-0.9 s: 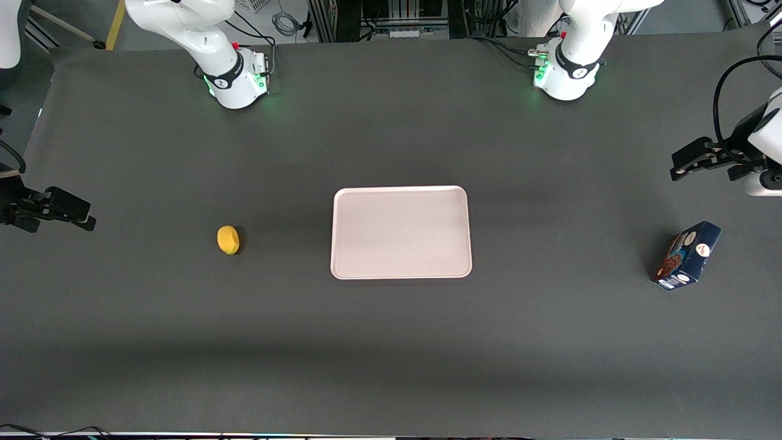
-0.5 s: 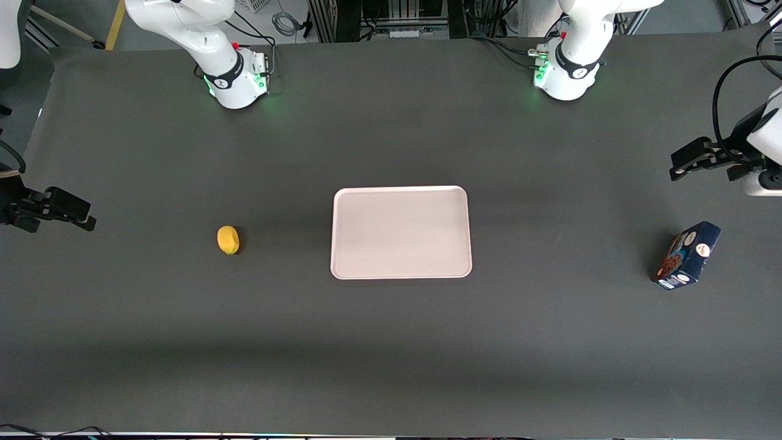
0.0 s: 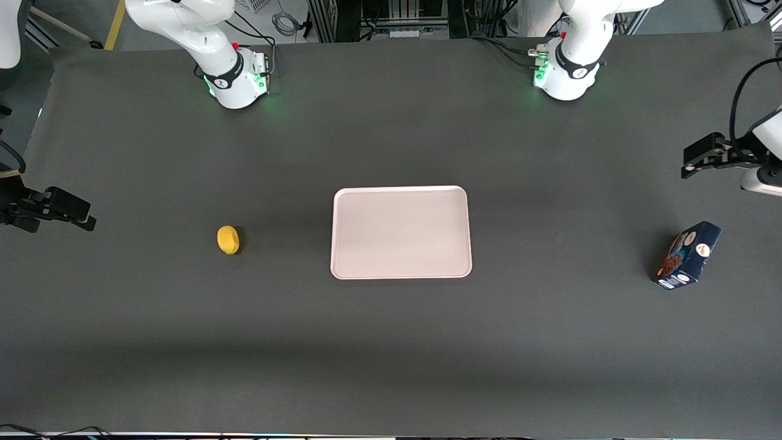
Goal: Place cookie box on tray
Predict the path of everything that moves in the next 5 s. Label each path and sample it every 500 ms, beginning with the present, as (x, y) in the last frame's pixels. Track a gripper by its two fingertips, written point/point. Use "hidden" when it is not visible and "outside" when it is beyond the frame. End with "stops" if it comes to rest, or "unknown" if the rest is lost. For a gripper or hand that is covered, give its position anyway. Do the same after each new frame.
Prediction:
dark blue cookie box: (687, 255) (687, 255) (687, 255) (687, 255) (687, 255) (687, 255) (687, 255) (686, 257) (682, 259) (656, 248) (585, 227)
right gripper: (682, 167)/(682, 177) (739, 183)/(739, 193) (712, 208)/(723, 218) (693, 223)/(710, 238) (682, 231)/(703, 250) (676, 238)/(697, 257) (677, 242)/(694, 258) (681, 244)/(693, 255) (677, 246)/(689, 257) (654, 241)/(666, 248) (581, 222)/(594, 228)

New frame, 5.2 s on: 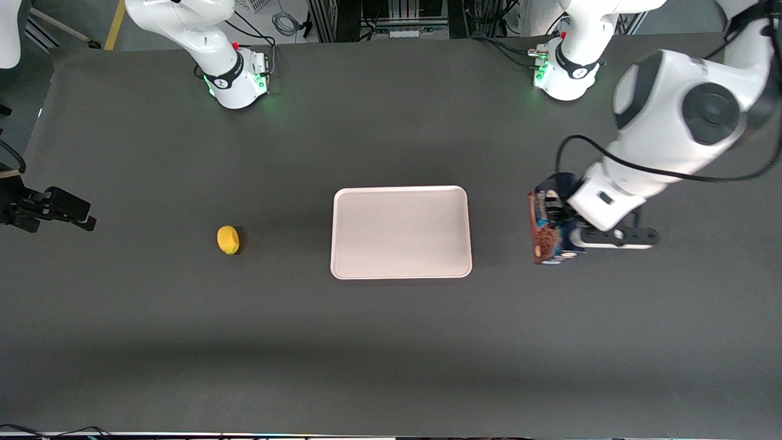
dark blue cookie box: (557, 219) (493, 209) (463, 216) (453, 223) stops
right gripper: (552, 215)/(566, 220) (484, 205)/(502, 207) (453, 213)/(472, 214) (443, 220)/(463, 220) (439, 224)/(459, 222) (437, 224)/(461, 222) (433, 233)/(472, 230) (464, 242)/(500, 241) (514, 249)/(542, 251) (645, 227)/(649, 237) (696, 207)/(699, 216)

